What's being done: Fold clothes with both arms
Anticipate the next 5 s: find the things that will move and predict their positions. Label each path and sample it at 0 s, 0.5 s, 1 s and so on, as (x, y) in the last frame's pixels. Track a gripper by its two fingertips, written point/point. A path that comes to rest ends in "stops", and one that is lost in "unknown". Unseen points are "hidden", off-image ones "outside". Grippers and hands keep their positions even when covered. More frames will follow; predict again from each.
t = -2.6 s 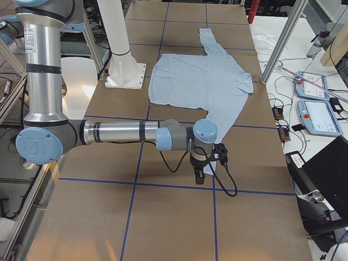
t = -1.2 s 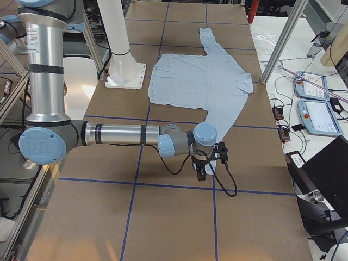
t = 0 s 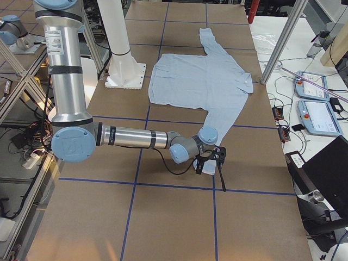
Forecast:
robot's right gripper: (201, 157)/(198, 171) (201, 158)/(198, 170) (200, 161)/(197, 171) (199, 164)/(199, 165) (201, 154)/(201, 154) (211, 134)/(211, 135) (217, 103)/(217, 104) (217, 76)/(217, 76) (215, 65)/(215, 65) (214, 62)/(214, 62) (214, 62)/(214, 62)

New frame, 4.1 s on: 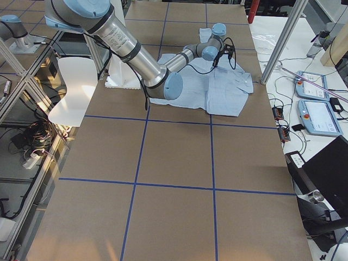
robot's left gripper: outside outside outside outside/(197, 4) (203, 12)/(201, 17) (202, 22)/(202, 26) (201, 25)/(201, 29) (201, 27)/(200, 30) (200, 28)/(200, 31) (201, 30)/(201, 30) (206, 33)/(206, 33)
robot's right gripper: (215, 64)/(215, 64) (214, 62)/(214, 62) (214, 62)/(214, 62) (212, 60)/(211, 63) (217, 57)/(212, 67) (221, 72)/(216, 83) (220, 77)/(215, 87) (220, 77)/(215, 88) (220, 77)/(215, 88) (220, 78)/(214, 89) (218, 86)/(213, 97)

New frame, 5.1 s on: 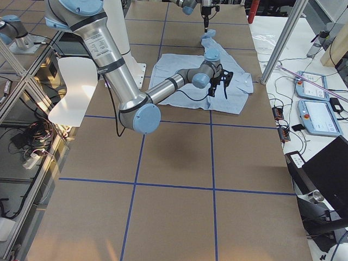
robot's left gripper: (207, 35)/(207, 35) (206, 54)/(206, 54) (209, 62)/(209, 62) (209, 66)/(209, 66) (200, 72)/(202, 73) (193, 64)/(196, 64) (188, 53)/(188, 54) stops
robot's right gripper: (218, 87)/(213, 98) (218, 95)/(214, 107) (219, 100)/(215, 112) (219, 102)/(215, 114) (217, 105)/(213, 117) (204, 100)/(199, 112) (177, 87)/(170, 98) (157, 91)/(149, 99) (156, 97)/(148, 104) (158, 99)/(152, 105) (157, 100)/(153, 103)

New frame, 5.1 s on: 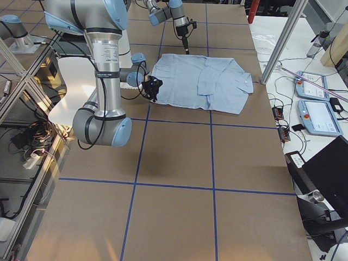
robot's left gripper: (188, 52)/(188, 55) (184, 53)/(184, 55) (171, 55)/(172, 58) (167, 54)/(169, 58) (163, 55)/(164, 59) (161, 56)/(162, 60) (161, 58)/(161, 58) (157, 53)/(157, 53) (153, 45)/(153, 45) (171, 39)/(171, 39) (186, 36)/(186, 36)
robot's right gripper: (157, 100)/(154, 103) (156, 100)/(156, 100) (155, 102)/(154, 102) (154, 105)/(153, 105) (153, 104)/(153, 104) (153, 104)/(153, 104) (153, 104)/(153, 104) (148, 102)/(148, 102) (148, 98)/(148, 98) (166, 90)/(166, 90) (187, 91)/(187, 91)

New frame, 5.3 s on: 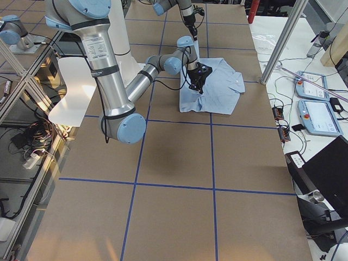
robot's left gripper: (195, 40)/(195, 41) (210, 50)/(210, 50) (218, 53)/(218, 53) (222, 54)/(222, 54) (224, 56)/(224, 56) (224, 56)/(224, 56) (224, 57)/(224, 57) (224, 55)/(225, 56) (224, 53)/(225, 55) stops
robot's right gripper: (201, 94)/(201, 94) (217, 100)/(217, 100) (226, 107)/(226, 107) (227, 111)/(227, 111) (227, 112)/(227, 112) (228, 113)/(227, 113) (228, 112)/(228, 112) (230, 108)/(226, 111) (217, 103)/(210, 109) (200, 105)/(194, 111) (196, 106)/(189, 112)

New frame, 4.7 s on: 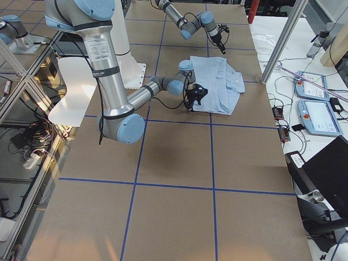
light blue shirt: (215, 85) (215, 85) (214, 85) (210, 86) (193, 90) (177, 95) (164, 98) (164, 98) (164, 98) (164, 98) (173, 95)
robot's left gripper: (223, 52)/(225, 54) (223, 52)/(225, 54) (223, 51)/(225, 53) (223, 51)/(225, 53) (220, 49)/(221, 51) (204, 49)/(206, 49) (178, 57)/(180, 58) (170, 63)/(172, 65) (173, 66)/(175, 68) (174, 67)/(176, 69) (184, 67)/(184, 67)
robot's right gripper: (199, 106)/(192, 112) (194, 107)/(188, 113) (191, 108)/(188, 110) (188, 105)/(188, 105) (165, 102)/(165, 102) (128, 95)/(128, 96) (125, 87)/(119, 91) (161, 83)/(151, 90) (177, 83)/(167, 91) stops

